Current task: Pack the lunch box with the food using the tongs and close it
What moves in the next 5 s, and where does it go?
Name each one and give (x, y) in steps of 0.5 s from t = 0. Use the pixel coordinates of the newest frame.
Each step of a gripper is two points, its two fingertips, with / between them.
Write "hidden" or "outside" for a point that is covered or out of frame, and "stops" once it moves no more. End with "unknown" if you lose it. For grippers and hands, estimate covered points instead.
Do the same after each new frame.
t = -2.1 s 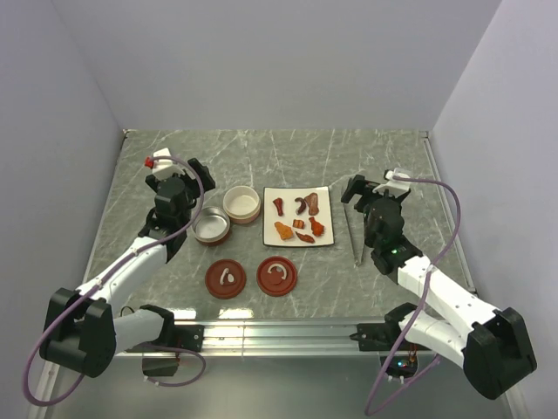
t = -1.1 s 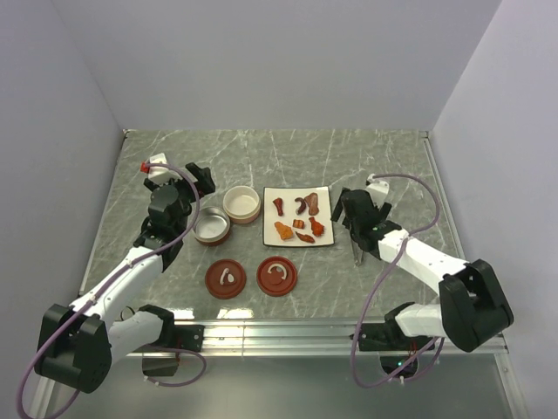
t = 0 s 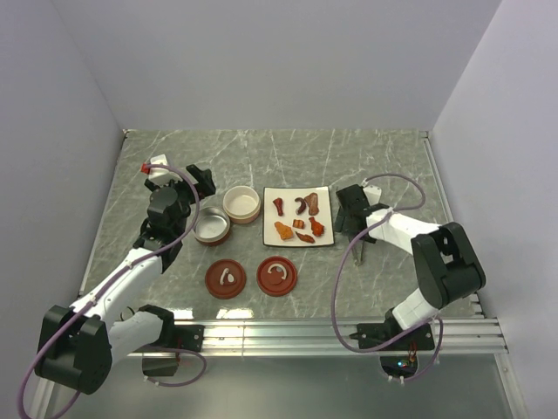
metal tongs: (356, 227) (353, 220) (349, 217) (347, 218) (346, 218) (345, 218) (344, 217) (346, 216) (350, 216) (351, 212) (352, 200)
robot's right gripper: (344, 229)/(366, 236) (343, 227)/(363, 232) (343, 213)/(362, 218) (340, 207)/(361, 214) (334, 226)/(359, 232) (329, 222)/(352, 229) (333, 222)/(353, 228) (339, 226)/(360, 232) (343, 228)/(359, 232) (343, 226)/(358, 230) (345, 215)/(357, 218)

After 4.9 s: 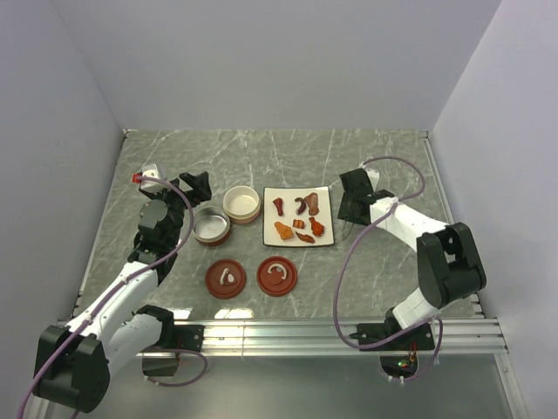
metal tongs: (351, 203) (353, 188) (342, 183) (314, 186) (299, 203) (296, 221) (295, 222) (290, 213) (279, 213) (272, 213) (272, 210)
dark red meat piece: (278, 206) (278, 206) (278, 206) (278, 206) (278, 206) (278, 206) (278, 201) (272, 190) (255, 189) (249, 192) (247, 201)
robot's right gripper: (346, 217)/(357, 220) (346, 204)/(358, 208) (337, 191)/(348, 193) (310, 195)/(320, 195) (296, 219)/(306, 217) (295, 234)/(305, 232) (296, 235)/(300, 234) (294, 223)/(298, 222) (283, 226)/(287, 224) (274, 224)/(278, 222) (273, 223)/(279, 220)

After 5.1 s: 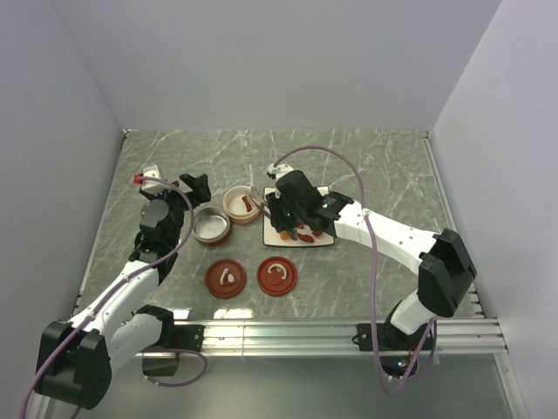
metal tongs: (273, 209) (276, 209) (301, 234) (306, 243) (303, 248) (303, 250) (297, 229) (269, 224) (242, 225) (240, 227) (237, 228)
orange fried chicken piece: (283, 230) (283, 230) (283, 230) (283, 230) (284, 230) (285, 230) (277, 207) (247, 205) (219, 212) (217, 217) (215, 222)
robot's right gripper: (272, 223)/(280, 220) (275, 221)/(283, 217) (301, 247)/(310, 244) (304, 255)/(316, 253) (301, 260)/(313, 257) (303, 261)/(311, 259) (298, 240)/(306, 238) (271, 231)/(279, 227) (246, 238)/(254, 233) (240, 239)/(247, 234) (239, 240)/(249, 233)

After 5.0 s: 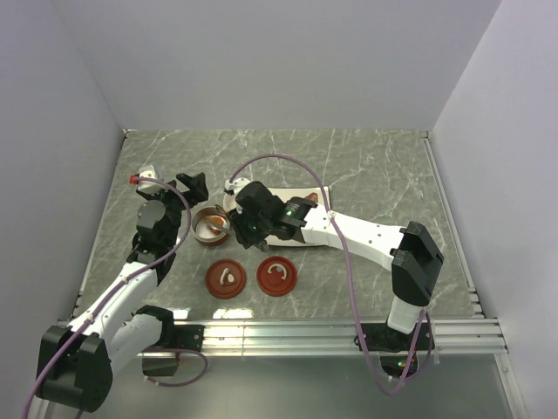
metal tongs: (237, 228) (242, 218) (259, 212) (299, 215) (306, 223) (306, 227) (305, 229) (302, 230) (300, 224) stops
curved dark sausage: hidden hidden hidden hidden (301, 205) (301, 205) (297, 205) (288, 205) (287, 200) hidden hidden
robot's right gripper: (239, 240)/(249, 233) (239, 239)/(250, 232) (262, 225)/(275, 217) (299, 229)/(314, 225) (306, 238)/(321, 235) (304, 240)/(318, 237) (301, 239)/(315, 237) (301, 241)/(309, 239) (301, 233)/(304, 232) (299, 231)/(302, 230) (298, 235)/(313, 232)

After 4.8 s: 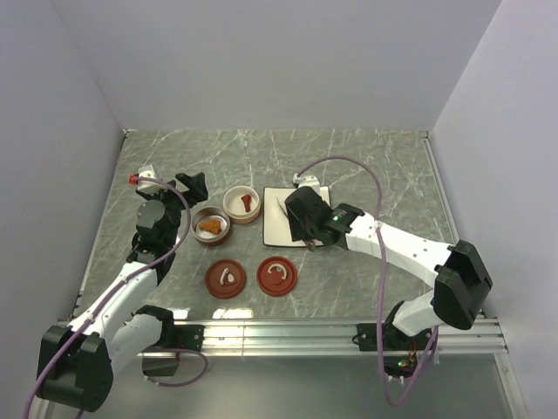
metal tongs: (297, 219) (301, 225) (302, 225) (301, 225) (297, 229) (296, 231) (296, 233) (297, 232) (286, 219) (261, 211) (255, 210)
curved dark sausage: hidden (292, 203) (280, 216) (279, 218) (279, 218) (279, 218) (280, 219) (283, 220) (269, 203) (244, 198) (237, 198)
robot's right gripper: (295, 231)/(309, 228) (303, 238)/(316, 236) (305, 237)/(308, 236) (304, 234)/(308, 234) (295, 241)/(303, 239) (294, 242)/(303, 240) (296, 245)/(305, 242) (299, 244)/(305, 242) (285, 227)/(292, 225) (263, 220)/(269, 218) (257, 219)/(262, 216)

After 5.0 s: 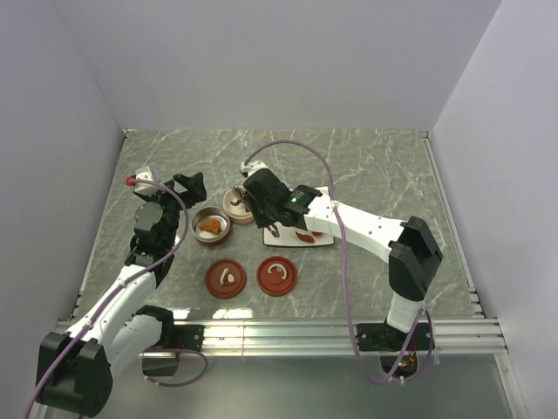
metal tongs: (255, 210) (254, 212) (253, 212) (263, 202) (309, 208) (316, 219) (318, 225) (314, 227) (312, 226) (315, 220) (316, 219)
robot's right gripper: (257, 218)/(262, 215) (256, 221)/(262, 218) (254, 222)/(264, 216) (261, 212)/(272, 207) (304, 223)/(316, 220) (313, 231)/(325, 229) (316, 237)/(329, 236) (311, 239)/(322, 237) (310, 234)/(315, 233) (311, 231)/(320, 230) (312, 232)/(325, 231)

